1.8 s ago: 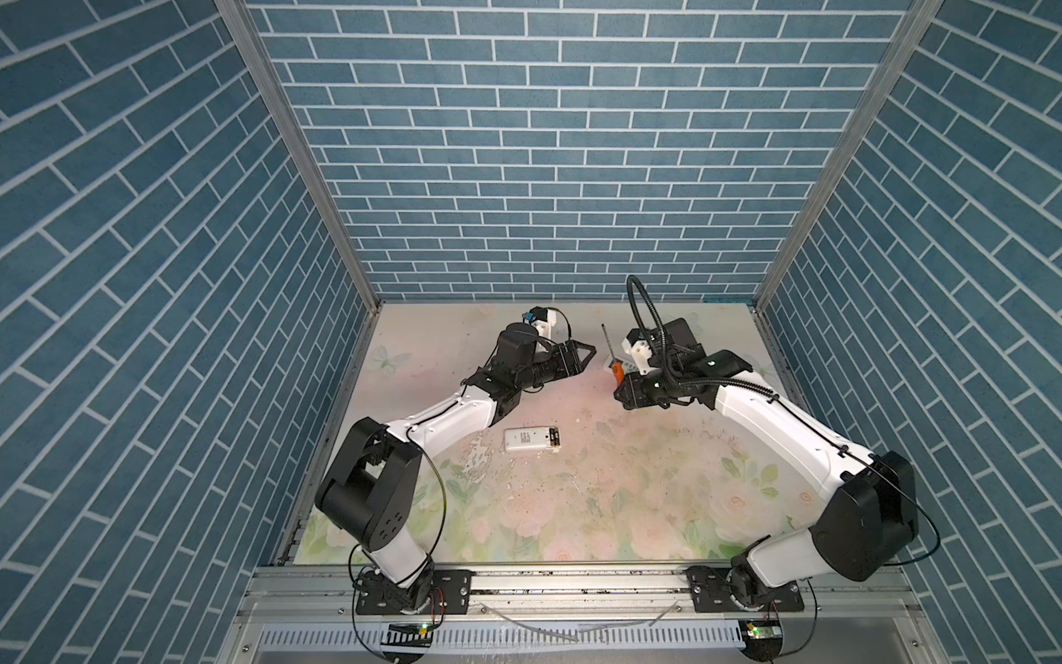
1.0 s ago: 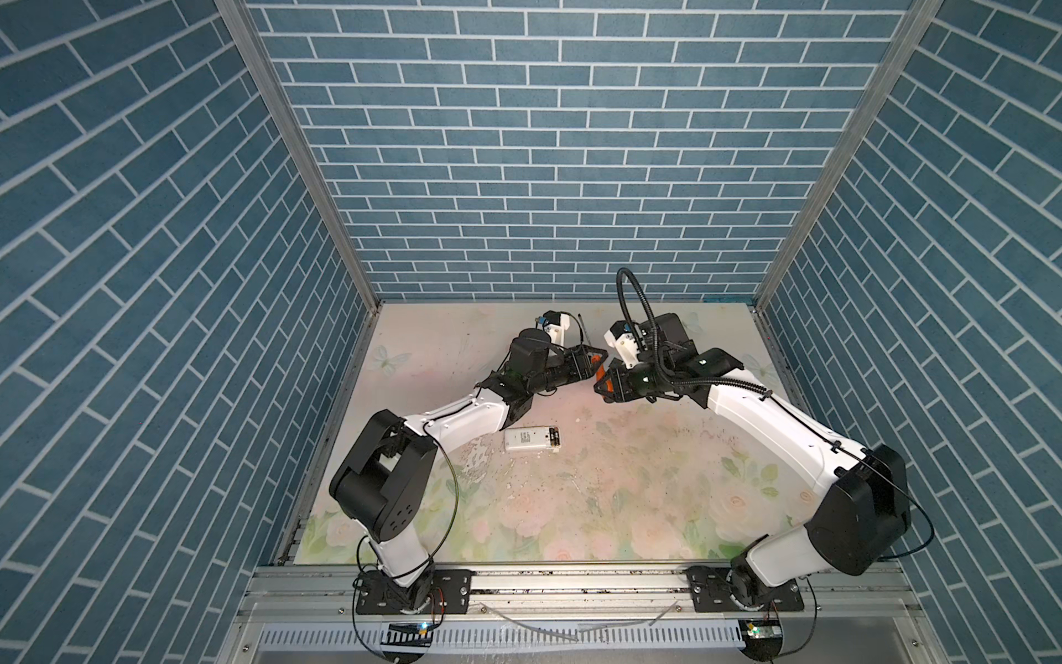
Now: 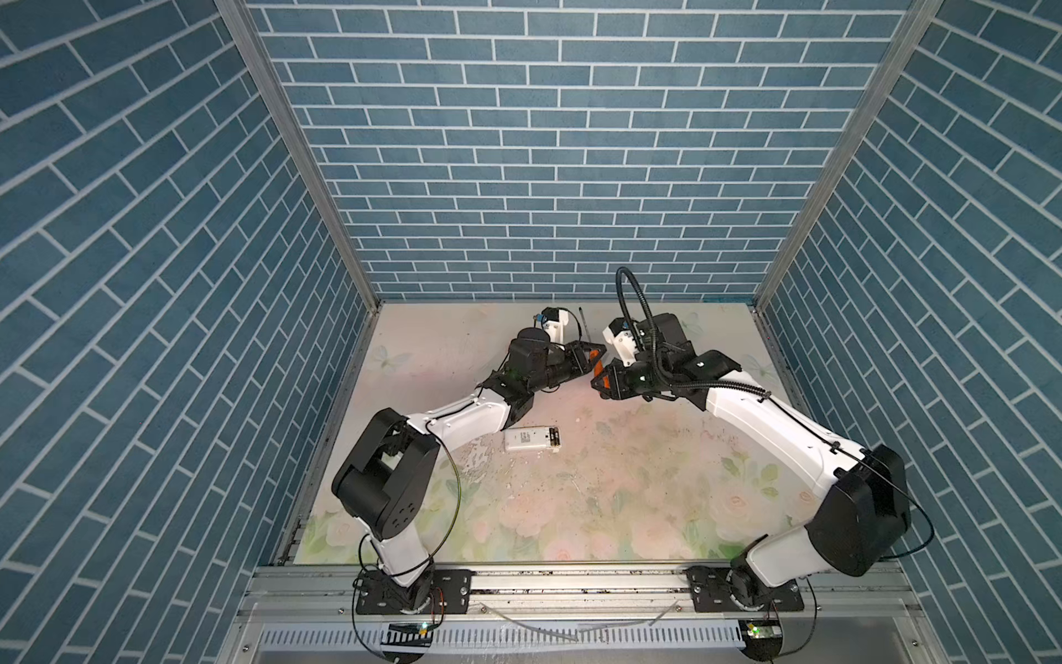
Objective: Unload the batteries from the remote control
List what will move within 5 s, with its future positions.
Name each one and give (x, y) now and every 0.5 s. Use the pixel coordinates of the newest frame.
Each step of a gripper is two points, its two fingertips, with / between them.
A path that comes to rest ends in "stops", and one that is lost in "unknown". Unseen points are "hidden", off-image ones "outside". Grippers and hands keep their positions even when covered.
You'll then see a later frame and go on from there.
orange-handled screwdriver: (592, 349) (584, 334) (586, 320) (586, 320) (580, 318) (579, 316) (577, 310) stops
robot's left gripper: (599, 350)/(604, 347) (588, 328)/(591, 323) (589, 311)/(591, 305) (588, 311)/(591, 306) (586, 314)/(588, 308) (584, 311)/(586, 305) stops
robot's right gripper: (594, 382)/(604, 380) (599, 365)/(618, 363) (593, 349)/(613, 347) (586, 345)/(606, 343) (581, 328)/(600, 326) (584, 330)/(603, 328) (583, 332)/(602, 330) (576, 327)/(593, 325) (578, 319)/(593, 318) (577, 315)/(590, 314) (576, 319)/(584, 317)

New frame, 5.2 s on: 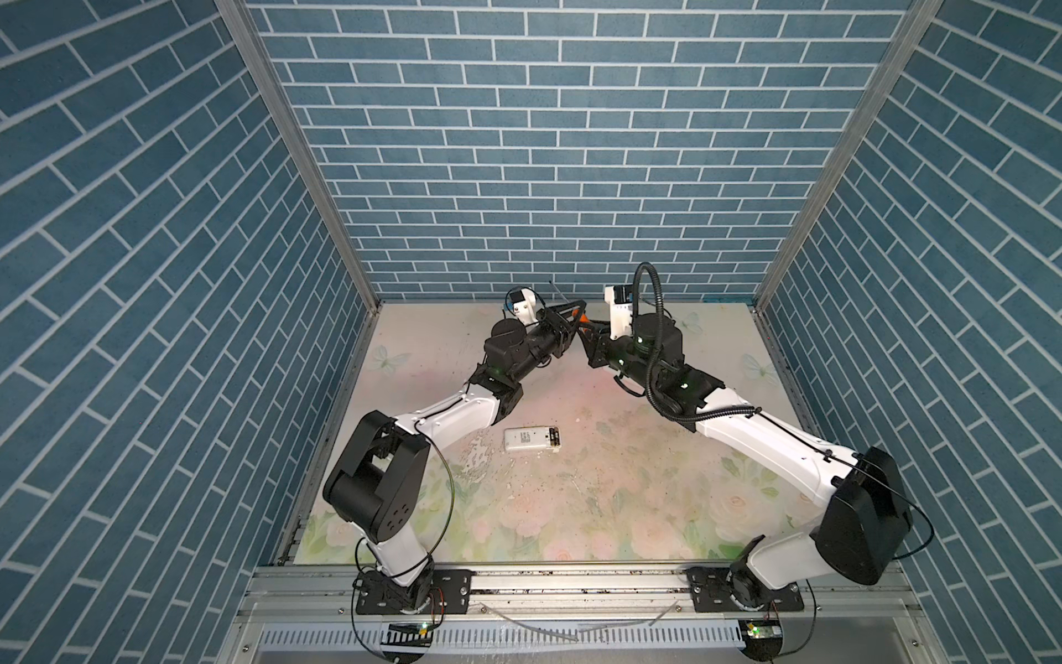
orange-handled screwdriver: (574, 312) (592, 322) (600, 341) (613, 364) (618, 374) (621, 380) (626, 394) (628, 401) stops
robot's left gripper: (584, 309)/(585, 303) (555, 318)/(563, 306) (503, 369)/(522, 355) (511, 401)/(527, 394) (523, 411)/(538, 406) (521, 430)/(536, 426) (516, 451)/(533, 445) (512, 418)/(526, 415) (517, 431)/(529, 429) (524, 448)/(539, 446) (519, 440)/(547, 436)
robot's right gripper: (579, 323)/(588, 322) (598, 330)/(607, 328) (606, 347)/(616, 345) (620, 376)/(630, 374) (626, 383)/(636, 382) (628, 385)/(638, 384) (639, 402)/(648, 402) (636, 406)/(645, 406) (634, 404)/(643, 405) stops

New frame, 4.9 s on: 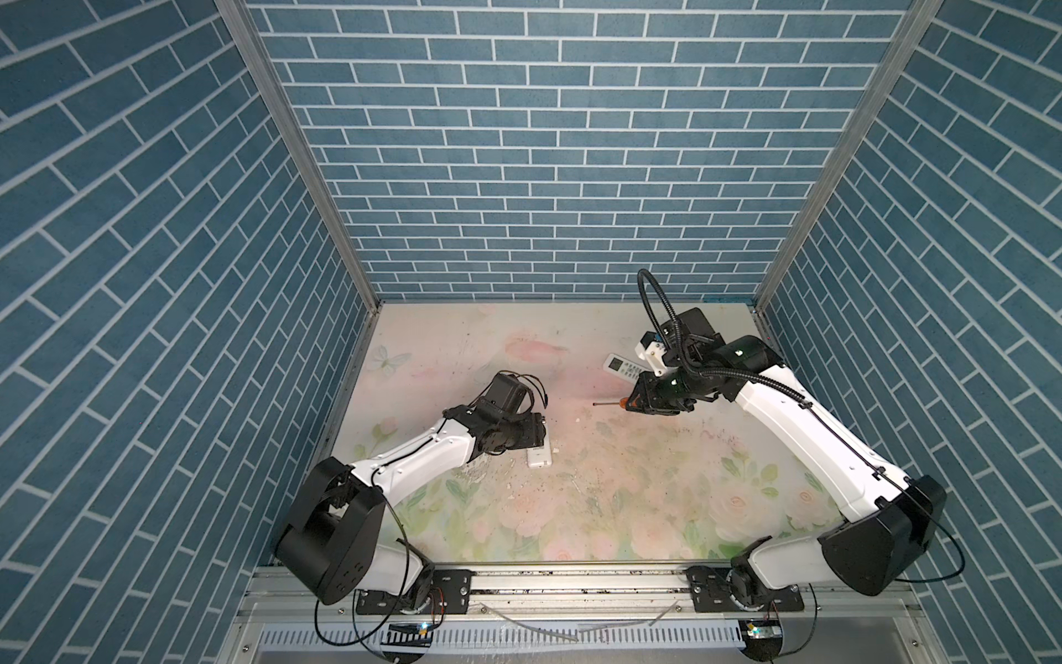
orange-handled screwdriver: (621, 403) (624, 392) (625, 392) (626, 405) (623, 424) (619, 432) (619, 437) stops
white remote control: (539, 443) (539, 443) (539, 444) (550, 455) (566, 466) stops
robot's left gripper: (517, 436)/(545, 433) (520, 451)/(551, 448) (529, 450)/(548, 451) (540, 459)/(560, 463) (556, 472)/(575, 479) stops
robot's right gripper: (627, 406)/(637, 407) (631, 395)/(640, 395) (632, 393)/(641, 394) (633, 398)/(642, 400) (629, 437)/(638, 440) (620, 434)/(629, 438) (620, 442)/(629, 446) stops

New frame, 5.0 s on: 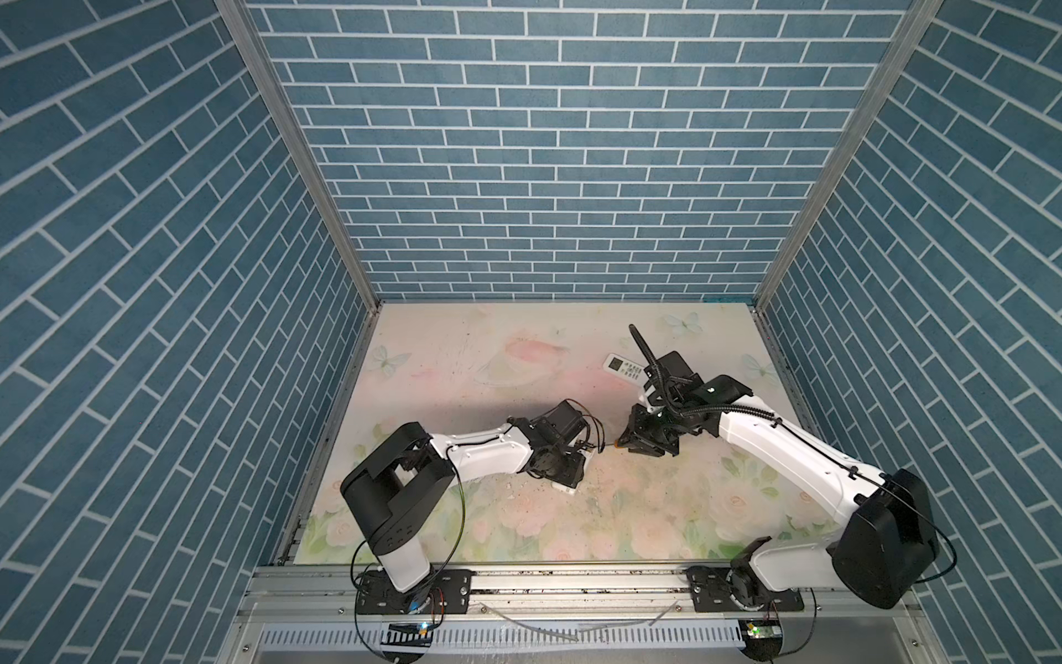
orange-handled screwdriver: (617, 443) (617, 443) (617, 443) (617, 443) (617, 443) (617, 441) (616, 436) (622, 428) (647, 414) (653, 415) (644, 429)
robot's right gripper: (619, 444)/(628, 449) (618, 444)/(627, 448) (618, 444)/(627, 448) (618, 444)/(627, 448) (618, 443)/(627, 448) (618, 443)/(627, 447) (612, 431)/(621, 435) (619, 430)/(629, 435) (656, 415)/(665, 419) (662, 418)/(670, 421) (655, 429)/(662, 430)

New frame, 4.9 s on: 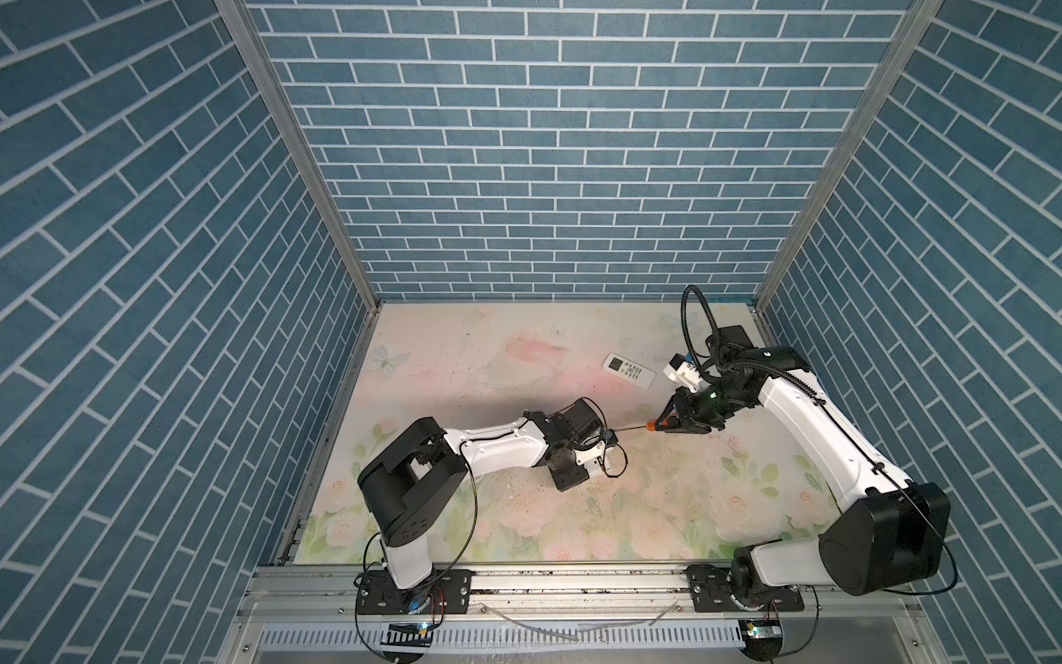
orange-handled screwdriver: (644, 427) (645, 438) (645, 441) (644, 444) (643, 445) stops
robot's right gripper: (657, 427)/(664, 429) (657, 438)/(665, 439) (657, 439)/(665, 440) (655, 445)/(663, 446) (654, 444)/(662, 445) (654, 442)/(661, 444) (653, 443)/(660, 445) stops

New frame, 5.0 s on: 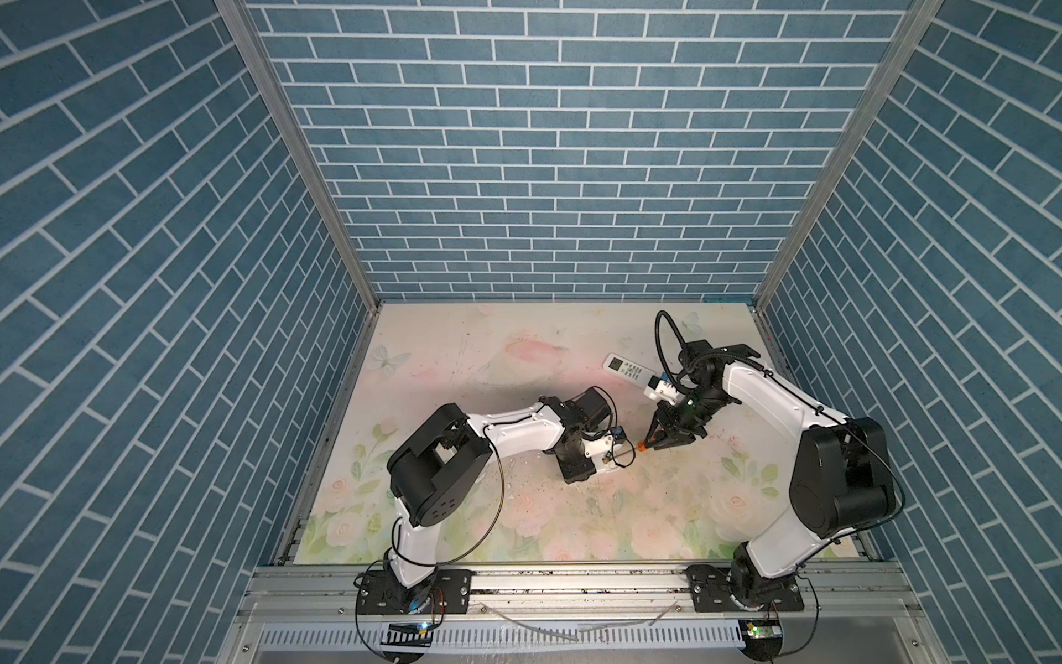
orange-handled screwdriver: (636, 448) (634, 447) (634, 443) (634, 438) (641, 427) (648, 415) (651, 405) (652, 398) (652, 395) (654, 397) (676, 402)
white remote control: (589, 465) (589, 465) (589, 465) (589, 465) (585, 465) (581, 466) (572, 463) (544, 443) (502, 417) (484, 407) (484, 407)
robot's left gripper: (575, 458)/(583, 479) (575, 458)/(583, 479) (575, 458)/(583, 479) (575, 458)/(583, 479) (575, 458)/(583, 479) (572, 459)/(583, 479) (555, 460)/(569, 479) (529, 442)/(548, 456) (483, 412)/(506, 416) (468, 400)/(491, 400) (471, 384)/(500, 380)
robot's right gripper: (645, 447)/(653, 448) (645, 445)/(652, 446) (644, 443)/(651, 444) (643, 435)/(650, 437) (646, 434)/(653, 435) (659, 419)/(667, 420) (663, 405)/(671, 407) (664, 401)/(671, 402) (663, 398)/(670, 400) (662, 402)/(670, 405) (674, 414)/(682, 418)

